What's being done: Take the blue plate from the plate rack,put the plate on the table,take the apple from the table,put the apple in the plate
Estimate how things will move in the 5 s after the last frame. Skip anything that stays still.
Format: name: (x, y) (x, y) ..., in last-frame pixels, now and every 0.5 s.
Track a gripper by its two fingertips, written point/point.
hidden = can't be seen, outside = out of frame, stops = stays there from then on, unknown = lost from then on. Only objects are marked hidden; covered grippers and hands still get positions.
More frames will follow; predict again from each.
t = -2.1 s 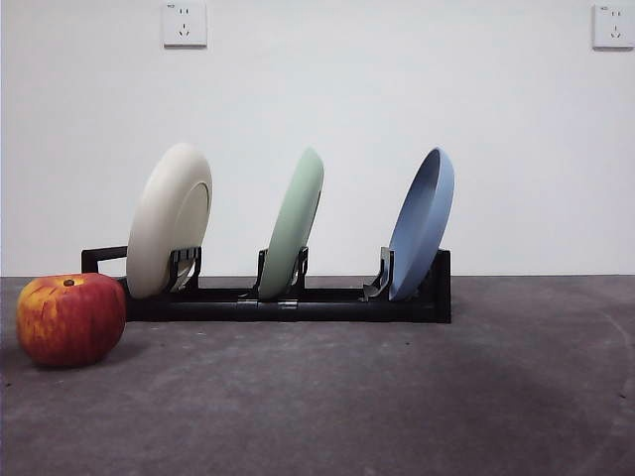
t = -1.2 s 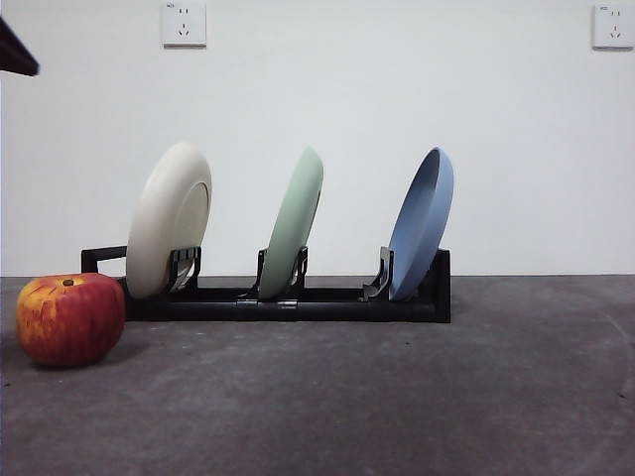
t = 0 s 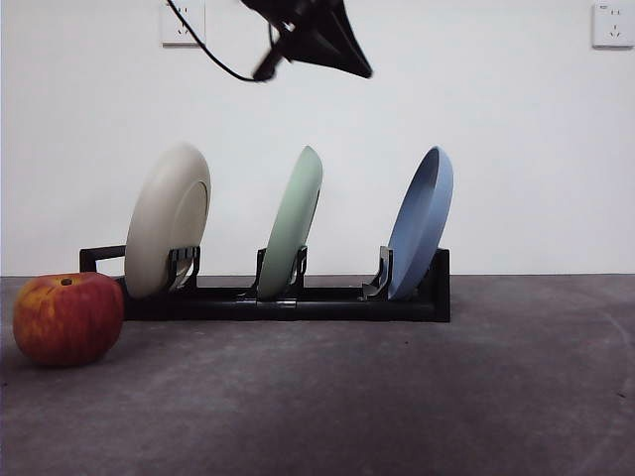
blue plate: (421, 224) (421, 224) (421, 224) (422, 216) (424, 175) (401, 64) (344, 32) (316, 132) (291, 272) (275, 336) (266, 355)
left gripper: (368, 77)/(372, 73) (430, 122)/(449, 104) (435, 178)/(470, 160) (436, 166)/(461, 161) (436, 113)/(454, 115) (433, 0)/(449, 0) outside outside (314, 264)/(318, 280) (285, 347)/(286, 365) (288, 243)/(301, 241)

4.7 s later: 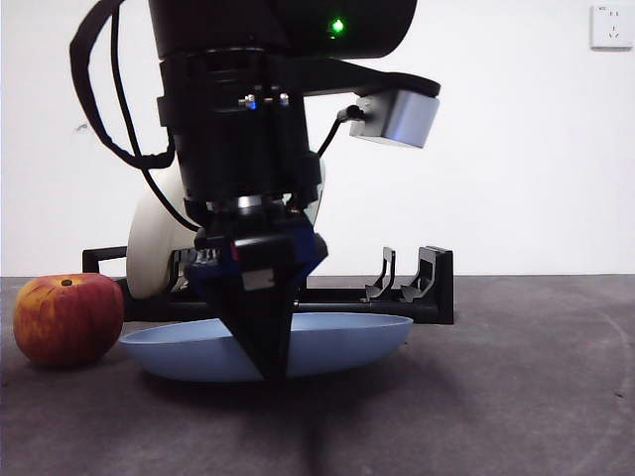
blue plate: (267, 346) (265, 358) (264, 366) stops
red apple: (69, 319) (69, 319) (69, 319) (69, 319) (69, 319) (69, 319) (74, 317) (123, 282) (218, 266) (274, 320) (284, 331)
left gripper: (275, 363)/(276, 382) (294, 189)/(312, 178) (306, 79)/(335, 50) outside outside outside outside outside outside outside outside
right gripper: outside outside outside (259, 49)/(351, 114) (61, 154)/(183, 190) (0, 283)/(114, 278) (10, 307)/(125, 298) (71, 283)/(174, 265) (169, 267)/(269, 247) (220, 321)/(327, 302) (223, 265)/(344, 263)

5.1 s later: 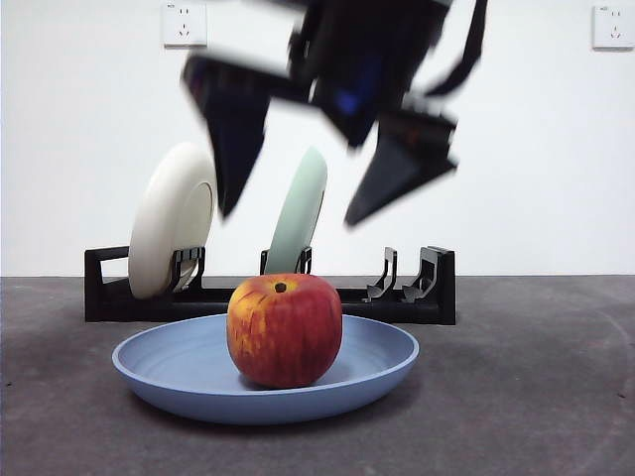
right gripper: (224, 217)/(349, 224) (464, 24)/(525, 52) (536, 30)/(548, 35) (535, 30)/(547, 35) (535, 30)/(547, 35) (536, 30)/(548, 35) (540, 31)/(553, 37) (558, 34)/(570, 40) outside outside outside

